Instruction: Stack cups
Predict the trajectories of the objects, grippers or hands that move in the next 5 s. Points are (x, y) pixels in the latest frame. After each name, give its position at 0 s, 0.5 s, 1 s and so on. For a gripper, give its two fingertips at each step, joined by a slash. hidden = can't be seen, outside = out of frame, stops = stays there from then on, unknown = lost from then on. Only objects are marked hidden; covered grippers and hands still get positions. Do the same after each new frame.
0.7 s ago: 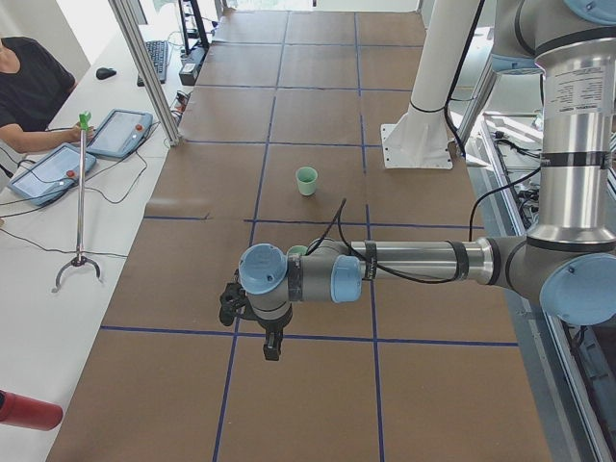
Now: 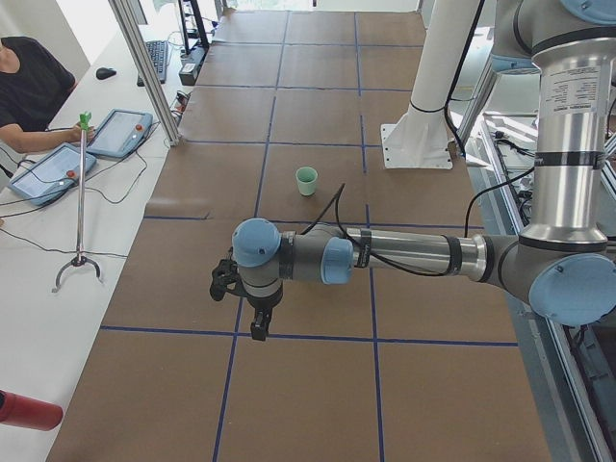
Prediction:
light green cup: hidden hidden (299, 261) (299, 261) (299, 261) (300, 258) (301, 242) (303, 223) (304, 195) (306, 168) (305, 160)
robot's left gripper: (265, 333)/(273, 299) (270, 281)/(275, 253) (286, 282)/(285, 255) (294, 280)/(293, 253) (299, 279)/(299, 253) (301, 278)/(301, 260) (301, 263)/(301, 262) (303, 230)/(303, 229) (303, 185)/(303, 185) (312, 167)/(312, 167) (310, 172)/(310, 171)

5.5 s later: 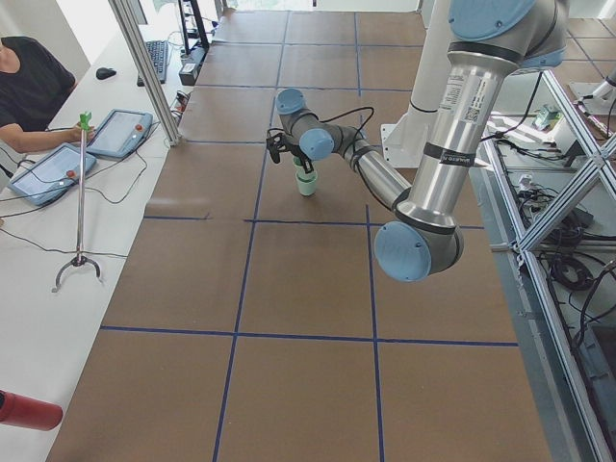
light green cup: (304, 165) (305, 170) (306, 175) hidden hidden (306, 177) stops
robot's left gripper: (308, 173)/(308, 172) (309, 176)/(306, 167) (308, 179)/(303, 159) (282, 197)/(284, 175) (256, 261)/(265, 235) (250, 321)/(262, 290) (260, 348)/(270, 314) stops

